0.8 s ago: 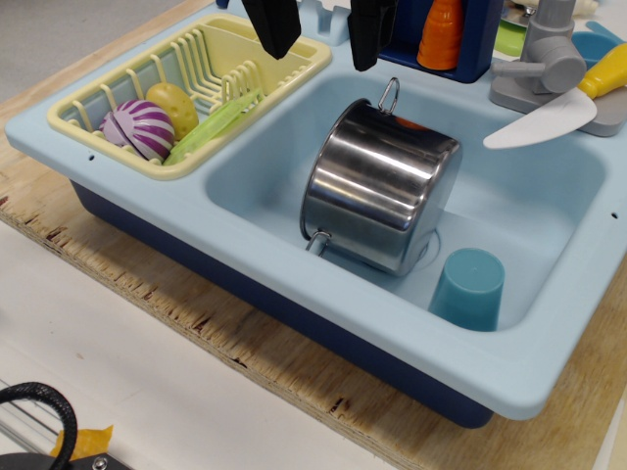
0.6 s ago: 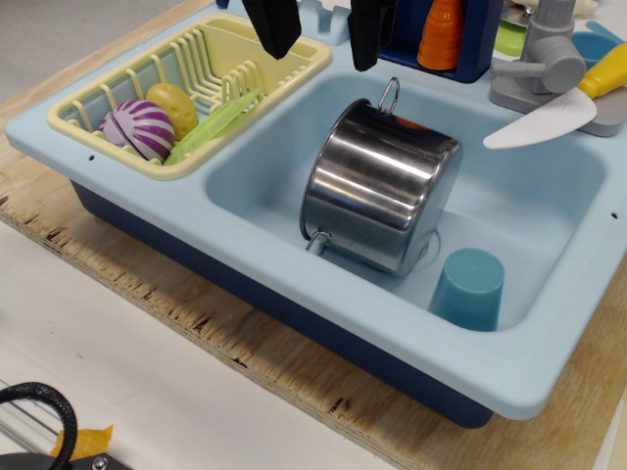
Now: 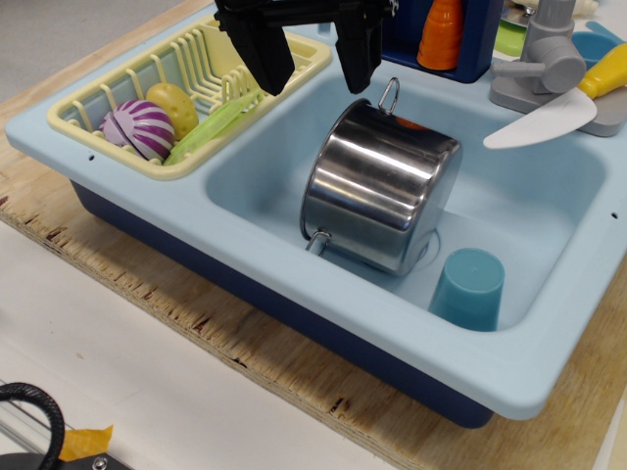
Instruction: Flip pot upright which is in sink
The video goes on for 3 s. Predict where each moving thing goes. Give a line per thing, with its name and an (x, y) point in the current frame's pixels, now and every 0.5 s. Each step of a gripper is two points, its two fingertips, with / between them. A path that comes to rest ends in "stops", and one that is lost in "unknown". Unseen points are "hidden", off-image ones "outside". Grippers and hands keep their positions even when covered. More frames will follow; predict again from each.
stainless steel pot: (380, 186) (380, 186) (380, 186) (382, 187) (386, 192) (363, 186) (350, 183)
black robot gripper: (275, 94)/(357, 93) (279, 128)/(358, 113) (302, 159)/(376, 134) (336, 178)/(409, 150) (379, 173)/(430, 164) (394, 165)/(426, 161) (404, 160)/(423, 159)

